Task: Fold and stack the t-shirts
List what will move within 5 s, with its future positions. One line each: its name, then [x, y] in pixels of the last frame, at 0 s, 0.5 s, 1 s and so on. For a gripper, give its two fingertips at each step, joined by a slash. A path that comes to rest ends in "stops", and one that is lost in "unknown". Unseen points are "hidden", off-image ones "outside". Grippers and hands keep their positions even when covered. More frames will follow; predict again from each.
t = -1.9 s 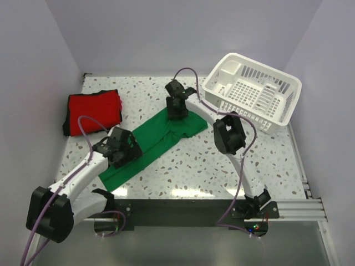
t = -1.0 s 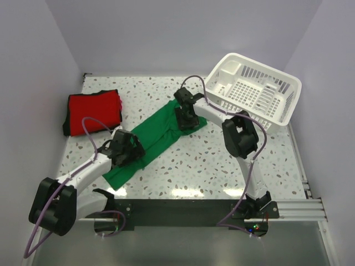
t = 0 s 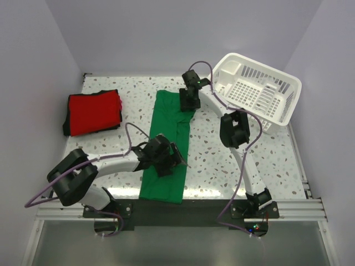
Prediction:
robot's left gripper: [172, 172]/[186, 164] [183, 172]/[198, 166] [163, 165]/[181, 162] [144, 186]/[161, 183] [146, 190]/[162, 187] [148, 196]/[164, 193] [149, 199]/[164, 196] [151, 201]/[165, 198] [151, 200]/[162, 196] [150, 200]/[158, 198] [156, 201]/[156, 201]
robot's right gripper: [183, 111]/[192, 110] [181, 107]/[190, 107] [178, 116]/[188, 115] [186, 168]/[195, 166] [196, 187]/[205, 186] [198, 194]/[207, 194] [196, 197]/[205, 196] [193, 201]/[200, 200] [195, 202]/[196, 202] stops

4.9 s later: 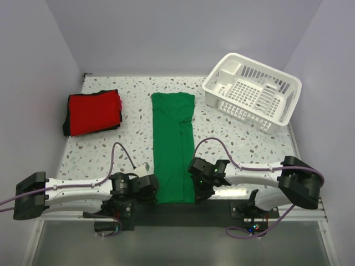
green t-shirt: [174, 147] [174, 148] [175, 155] [176, 153] [174, 145] [174, 142] [174, 139] [174, 136] stops
robot's left gripper: [156, 201]/[156, 201] [156, 202]/[156, 202] [159, 208]/[160, 208] [161, 202]/[162, 201] [159, 186]/[159, 186] [154, 166]/[154, 166] [153, 151]/[153, 151] [154, 140]/[154, 140] [144, 130]/[159, 126] [141, 148]/[155, 145] [144, 166]/[156, 163]
robot's right gripper: [196, 202]/[196, 202] [199, 200]/[199, 200] [205, 205]/[205, 205] [205, 196]/[205, 196] [201, 181]/[201, 181] [196, 163]/[196, 163] [193, 147]/[193, 147] [192, 137]/[192, 137] [185, 122]/[193, 122] [192, 141]/[201, 142] [197, 162]/[204, 163]

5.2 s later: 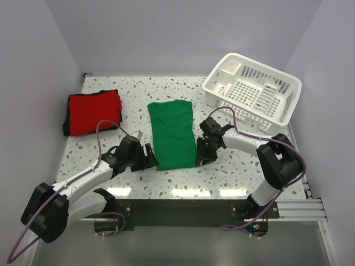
green t-shirt: [174, 135] [174, 135] [174, 135] [174, 137] [176, 141] [179, 147] [179, 153] [180, 152] [181, 150] [181, 148] [180, 144]
robot's left gripper: [146, 167]/[158, 164] [149, 170]/[159, 167] [156, 170]/[160, 168] [156, 171]/[156, 171] [157, 171]/[158, 171] [156, 174]/[156, 174] [156, 179]/[156, 179] [158, 172]/[158, 172] [160, 158]/[160, 158] [159, 148]/[159, 148] [159, 135]/[159, 135]
robot's right gripper: [196, 163]/[202, 164] [196, 167]/[197, 167] [196, 167]/[197, 167] [198, 169]/[198, 169] [200, 169]/[200, 169] [204, 179]/[204, 179] [205, 185]/[205, 185] [206, 170]/[206, 170] [205, 152]/[205, 152] [202, 138]/[202, 138] [200, 126]/[200, 126]

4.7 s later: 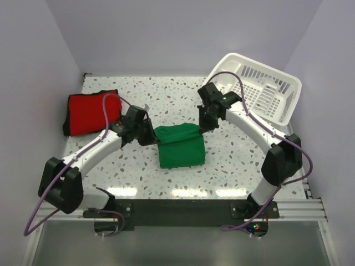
green t-shirt: [180, 146] [179, 142] [179, 140] [179, 141] [179, 141] [180, 142] [180, 142] [179, 142] [177, 140] [163, 134] [144, 119]
robot's left gripper: [159, 142]/[159, 142] [157, 131]/[157, 131] [151, 131]/[160, 128] [148, 127]/[161, 123] [151, 143]/[162, 139] [154, 144]/[164, 140] [157, 141]/[167, 137] [161, 140]/[169, 137] [165, 139]/[165, 139] [149, 129]/[150, 129] [139, 112]/[140, 112]
robot's right gripper: [201, 132]/[201, 132] [198, 121]/[198, 121] [193, 119]/[196, 119] [189, 118]/[200, 118] [180, 143]/[191, 143] [180, 151]/[190, 151] [180, 151]/[190, 151] [180, 151]/[190, 151] [179, 151]/[190, 151] [185, 150]/[196, 149] [190, 155]/[202, 154]

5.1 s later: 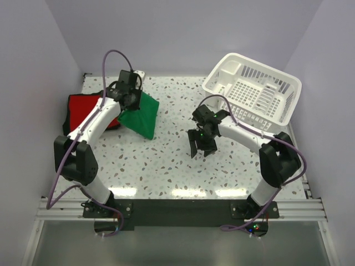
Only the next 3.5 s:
green t-shirt: [139, 114] [124, 89] [109, 88] [104, 97] [99, 102] [97, 107] stops
robot's left gripper: [135, 106]/[136, 106] [120, 82]/[120, 82] [105, 81]/[105, 81] [95, 93]/[96, 93] [85, 99]/[86, 99] [55, 108]/[75, 102] [89, 111]/[110, 105] [143, 141]/[163, 144]
robot's right gripper: [192, 157]/[204, 156] [197, 163]/[209, 162] [199, 165]/[211, 165] [200, 167]/[212, 166] [203, 170]/[215, 169] [204, 168]/[216, 167] [207, 163]/[219, 162] [209, 158]/[222, 157]

